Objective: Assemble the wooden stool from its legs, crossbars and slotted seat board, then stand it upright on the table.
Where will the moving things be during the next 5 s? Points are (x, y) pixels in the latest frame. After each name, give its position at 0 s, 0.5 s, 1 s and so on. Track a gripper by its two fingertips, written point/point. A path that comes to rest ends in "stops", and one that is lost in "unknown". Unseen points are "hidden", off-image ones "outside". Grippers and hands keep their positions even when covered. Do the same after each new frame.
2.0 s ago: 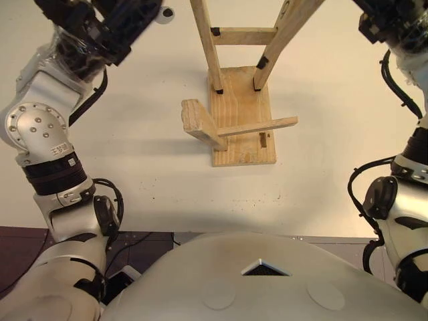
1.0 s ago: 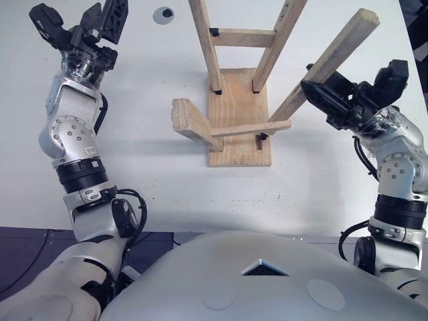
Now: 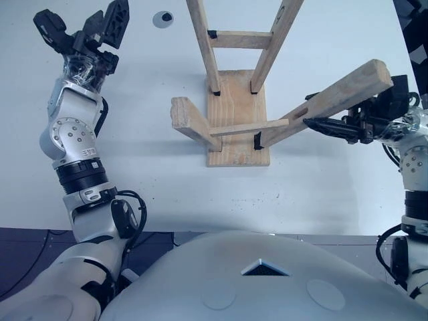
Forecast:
wooden stool assembly: (231, 94) (217, 94) (222, 92) (222, 92) (221, 89) (220, 87) (222, 87) (226, 86) (219, 83) (213, 82) (212, 84)
wooden stool leg: (324, 106) (311, 114) (296, 110) (295, 109) (290, 107) (285, 106) (285, 105) (288, 104) (281, 99) (273, 97) (271, 100)
left gripper: (125, 0)/(101, 10) (141, 3)/(116, 13) (142, 6)/(117, 16) (225, 1)/(212, 3) (259, 105)/(257, 58) (241, 138)/(241, 114) (238, 139)/(237, 118) (241, 138)/(240, 117) (238, 135)/(237, 113) (236, 124)/(235, 92) (235, 109)/(235, 61)
right gripper: (303, 121)/(306, 98) (286, 134)/(287, 110) (272, 133)/(273, 108) (271, 131)/(272, 107) (267, 129)/(268, 104) (262, 128)/(264, 104) (262, 127)/(265, 103) (265, 125)/(269, 101) (258, 121)/(262, 97) (252, 121)/(255, 96) (249, 123)/(252, 99)

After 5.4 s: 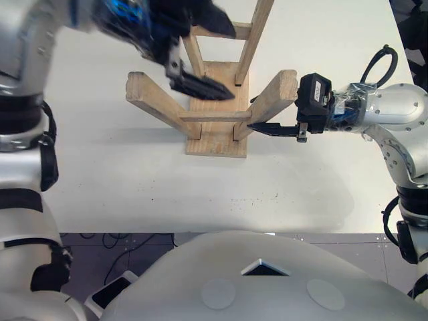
wooden stool assembly: (211, 85) (222, 77) (236, 59) (236, 59) (234, 62) (229, 79) (231, 96) (235, 108) (239, 119) (240, 122) (241, 122)
wooden stool leg: (269, 103) (282, 84) (300, 36) (300, 37) (300, 37) (300, 43) (297, 52) (291, 69) (278, 99) (267, 121) (267, 120)
left gripper: (235, 97)/(236, 36) outside (221, 152)/(205, 133) (190, 118)/(169, 103) (183, 113)/(161, 95) (184, 134)/(165, 103) (192, 144)/(179, 118) (191, 155)/(186, 143) (192, 154)/(187, 150) (193, 146)/(187, 147) (187, 152)/(181, 147)
right gripper: (247, 126)/(250, 101) (260, 131)/(272, 104) (255, 95)/(275, 72) (242, 122)/(256, 100) (235, 113)/(249, 102) (255, 133)/(266, 121) (263, 151)/(271, 135) (273, 154)/(279, 141) (280, 136)/(283, 133) (280, 118)/(281, 123) (281, 131)/(284, 128)

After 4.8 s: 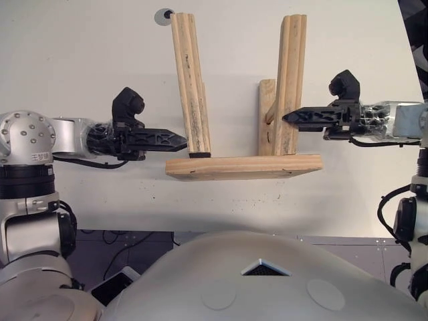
wooden stool assembly: (241, 122) (241, 122) (241, 122) (242, 122) (254, 115) (252, 63) (236, 37) (222, 24) (220, 25) (219, 27) (208, 30)
wooden stool leg: (267, 120) (267, 121) (267, 121) (267, 121) (276, 119) hidden hidden (284, 32) (282, 33) (280, 33) (268, 34)
left gripper: (188, 142)/(183, 145) (185, 165)/(179, 150) (182, 188)/(175, 155) (187, 185)/(180, 162) (195, 168)/(190, 151) (163, 95)/(154, 101) (162, 39)/(157, 56) (163, 2)/(164, 23) (136, 11)/(128, 30) (110, 19)/(93, 37) (96, 25)/(73, 41)
right gripper: (282, 118)/(283, 122) (281, 151)/(285, 135) (280, 185)/(287, 149) (285, 182)/(296, 156) (299, 172)/(310, 152) (341, 82)/(341, 88) outside outside outside outside (285, 32)/(314, 44)

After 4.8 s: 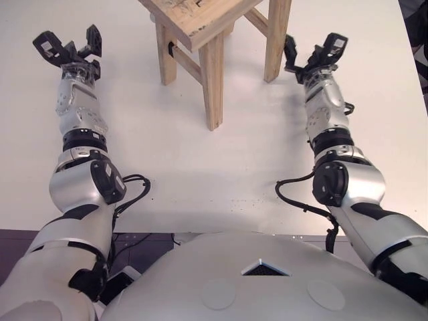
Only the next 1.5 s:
wooden stool assembly: (218, 28) (192, 33) (182, 35) (183, 35)
wooden stool leg: (278, 33) (253, 36) (243, 37) (243, 37)
left gripper: (94, 25)/(72, 41) (99, 25)/(74, 40) (95, 33)/(68, 50) (90, 41)/(60, 62)
right gripper: (288, 35)/(316, 45) (282, 29)/(312, 41) (285, 35)/(316, 44) (290, 44)/(322, 48)

